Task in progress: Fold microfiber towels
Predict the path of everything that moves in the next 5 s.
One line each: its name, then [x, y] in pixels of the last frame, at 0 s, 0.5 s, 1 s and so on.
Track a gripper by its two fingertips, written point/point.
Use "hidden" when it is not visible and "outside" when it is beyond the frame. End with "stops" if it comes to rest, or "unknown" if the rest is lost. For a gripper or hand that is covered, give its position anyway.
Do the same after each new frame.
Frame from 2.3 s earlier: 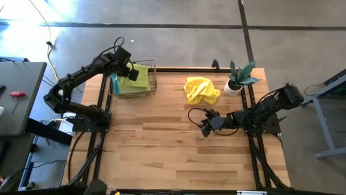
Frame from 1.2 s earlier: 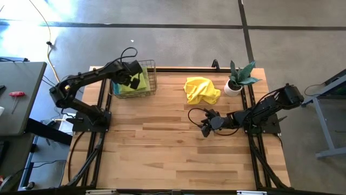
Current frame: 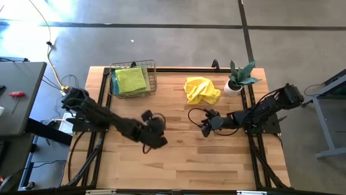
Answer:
yellow microfiber towel: [201, 90] [201, 90] [201, 90] [198, 95] [194, 99] [187, 121] stops
robot's left gripper: [163, 120]/[165, 125] [169, 125]/[171, 130] [170, 117]/[173, 121] [170, 116]/[173, 120] [171, 121]/[173, 125] [171, 126]/[172, 130] [177, 136]/[176, 141] [175, 144]/[175, 149] [171, 153]/[171, 158] stops
robot's right gripper: [198, 126]/[201, 122] [198, 125]/[201, 122] [196, 117]/[200, 113] [199, 91]/[204, 87] [192, 108]/[195, 104] [191, 132]/[191, 127] [193, 133]/[193, 126] [188, 134]/[186, 128] [184, 135]/[182, 130] [180, 133]/[179, 129] [179, 132]/[178, 129]

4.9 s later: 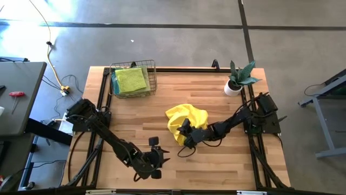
robot's left gripper: [170, 153]/[170, 158] [169, 152]/[170, 158] [169, 152]/[170, 157] [169, 152]/[170, 157] [169, 151]/[170, 156] [169, 151]/[170, 156] [170, 140]/[172, 145] [184, 126]/[186, 131] [189, 121]/[191, 125] [185, 124]/[187, 128] [177, 122]/[179, 126]
robot's right gripper: [179, 132]/[177, 129] [181, 133]/[179, 131] [178, 133]/[177, 130] [178, 134]/[177, 132] [176, 132]/[175, 131] [176, 133]/[176, 133] [190, 123]/[190, 123] [192, 122]/[192, 122] stops

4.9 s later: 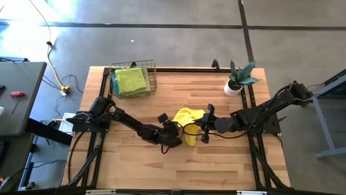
yellow microfiber towel: [189, 123] [190, 123] [191, 123] [189, 125] [184, 114] [184, 95] [182, 84] [183, 79] [181, 101] [181, 116] [180, 119]
robot's left gripper: [178, 122]/[180, 126] [175, 121]/[176, 123] [173, 121]/[173, 121] [174, 120]/[174, 120] [168, 101]/[168, 101] [163, 84]/[163, 84] [158, 73]/[158, 73] [158, 68]/[158, 68] [164, 116]/[164, 116] [167, 147]/[167, 147] [168, 144]/[168, 144]
robot's right gripper: [192, 122]/[192, 122] [194, 119]/[194, 119] [194, 119]/[194, 119] [194, 118]/[194, 118] [199, 100]/[199, 100] [202, 80]/[202, 80] [204, 66]/[204, 66] [201, 61]/[201, 61] [203, 99]/[203, 99] [201, 130]/[201, 130] [201, 125]/[201, 125]

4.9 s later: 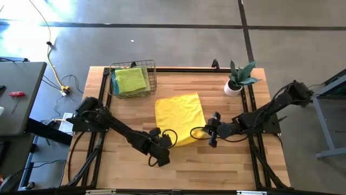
yellow microfiber towel: [181, 120] [180, 114] [179, 112] [179, 110] [178, 109] [178, 109] [177, 109] [178, 110] [179, 110] [182, 111] [185, 118]
robot's left gripper: [169, 147]/[169, 147] [164, 125]/[164, 125] [161, 112]/[161, 112] [158, 108]/[158, 108] [158, 102]/[159, 103] [155, 94]/[157, 97] [156, 105]/[158, 109] [166, 126]/[168, 130] [172, 127]/[173, 131] [167, 116]/[169, 120] [175, 132]/[177, 135]
robot's right gripper: [201, 130]/[201, 130] [201, 110]/[201, 110] [198, 99]/[198, 99] [194, 97]/[194, 97] [194, 95]/[196, 92] [190, 101]/[193, 97] [192, 107]/[194, 103] [196, 113]/[198, 109] [198, 113]/[199, 108] [197, 121]/[198, 117] [200, 121]/[201, 117]

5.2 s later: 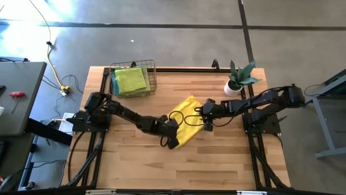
yellow microfiber towel: [185, 121] [187, 120] [187, 120] [187, 121] [187, 122] [188, 123] [190, 122] [187, 125] [184, 127] stops
robot's left gripper: [175, 131]/[177, 135] [171, 127]/[173, 131] [168, 128]/[170, 131] [169, 130]/[171, 133] [169, 130]/[171, 133] [173, 133]/[174, 136] [173, 135]/[174, 139] [170, 140]/[171, 144] [168, 141]/[169, 146] [167, 135]/[168, 139] [166, 135]/[168, 139]
robot's right gripper: [200, 119]/[201, 115] [201, 107]/[204, 103] [199, 109]/[203, 105] [197, 112]/[200, 109] [198, 115]/[199, 113] [200, 115]/[200, 114] [206, 107]/[206, 107] [196, 119]/[196, 119] [190, 127]/[190, 127] [188, 128]/[188, 128] [185, 131]/[185, 131]

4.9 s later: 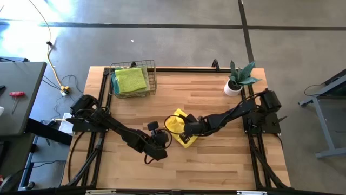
yellow microfiber towel: [183, 128] [183, 128] [183, 128] [183, 128] [183, 129] [182, 130] [181, 131] [180, 133] [180, 135] [178, 137] [177, 139]
robot's left gripper: [167, 135]/[168, 139] [167, 134]/[168, 139] [166, 134]/[168, 138] [166, 134]/[167, 138] [172, 132]/[173, 136] [182, 124]/[183, 128] [180, 120]/[182, 124] [174, 127]/[175, 131] [172, 133]/[173, 137] [169, 141]/[170, 145] [172, 133]/[173, 137]
robot's right gripper: [185, 130]/[185, 130] [182, 132]/[184, 130] [173, 136]/[175, 133] [186, 123]/[189, 120] [191, 134]/[194, 130] [191, 133]/[194, 129] [192, 132]/[194, 129] [192, 132]/[194, 128] [191, 130]/[194, 126] [183, 134]/[185, 130] [184, 138]/[186, 134]

